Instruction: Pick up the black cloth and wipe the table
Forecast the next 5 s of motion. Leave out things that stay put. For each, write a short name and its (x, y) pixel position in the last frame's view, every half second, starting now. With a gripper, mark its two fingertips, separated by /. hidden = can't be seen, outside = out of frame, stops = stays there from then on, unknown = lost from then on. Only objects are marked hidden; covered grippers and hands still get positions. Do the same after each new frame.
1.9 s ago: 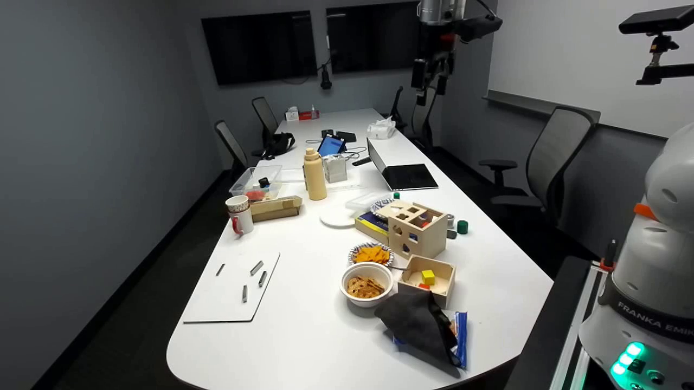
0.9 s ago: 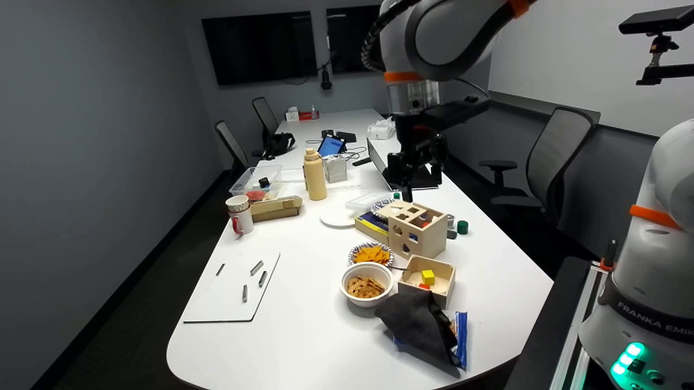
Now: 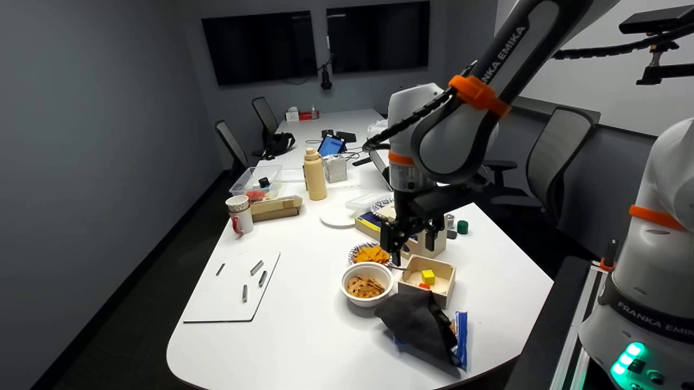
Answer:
black cloth: (419, 327) (419, 327) (419, 327) (418, 327) (418, 326) (417, 325) (411, 314) (411, 277) (431, 239) (465, 232) (480, 229)
gripper: (428, 249)/(398, 263) (437, 276)/(409, 291) (437, 290)/(412, 307) (429, 299)/(407, 317) (420, 308)/(402, 328) (412, 316)/(404, 325) (404, 314)/(402, 316) (395, 276)/(393, 278) (428, 217)/(426, 219) (470, 219)/(468, 220) (473, 221)/(470, 223)

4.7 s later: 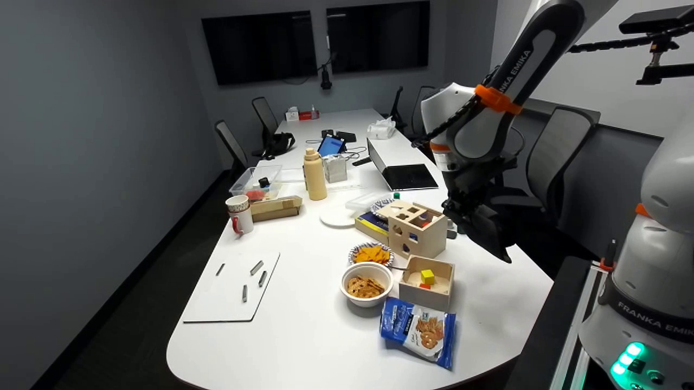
black cloth: (480, 229) (480, 234) (482, 248) (486, 264) (486, 282) (496, 293) (512, 289) (505, 281) (490, 271) (483, 274) (497, 296)
gripper: (473, 221)/(471, 223) (475, 226)/(473, 228) (472, 239)/(470, 240) (482, 257)/(479, 258) (477, 272)/(474, 272) (486, 284)/(483, 285) (506, 280)/(503, 281) (501, 269)/(498, 269) (481, 262)/(478, 262) (472, 269)/(469, 270) (485, 291)/(483, 292)

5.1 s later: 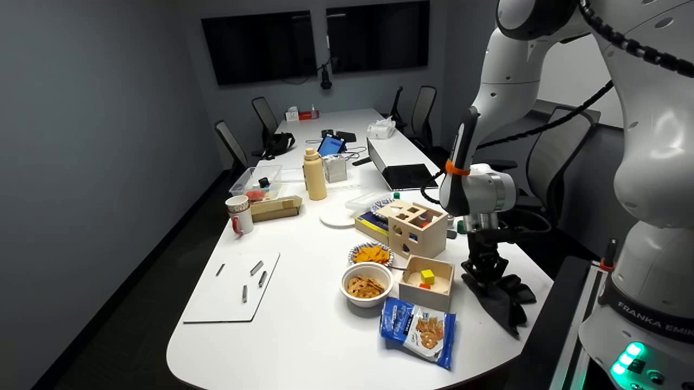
black cloth: (500, 299) (519, 296) (506, 283) (492, 270) (478, 257) (494, 270) (509, 283) (523, 293) (504, 274) (488, 265) (487, 282)
gripper: (489, 294)/(487, 295) (510, 294)/(507, 294) (501, 272)/(498, 273) (483, 256)/(480, 256) (471, 258)/(468, 258) (466, 275)/(464, 275) (492, 297)/(490, 297) (517, 292)/(514, 292) (501, 270)/(498, 270) (479, 263)/(476, 263) (474, 277)/(471, 277)

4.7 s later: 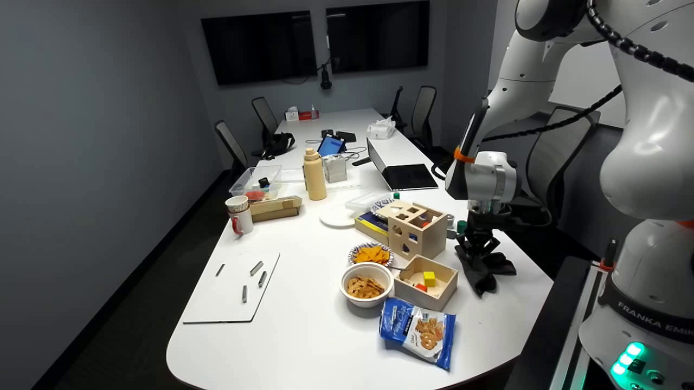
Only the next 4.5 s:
black cloth: (484, 266) (490, 289) (515, 298) (488, 271) (464, 257) (454, 274) (449, 299) (429, 314) (412, 324) (410, 325)
gripper: (475, 265)/(472, 265) (480, 285)/(478, 285) (505, 291)/(502, 291) (482, 257)/(479, 258) (457, 250)/(455, 251) (444, 267)/(443, 269) (445, 296)/(445, 298) (422, 311)/(421, 313) (404, 303)/(401, 312) (406, 288)/(399, 307)

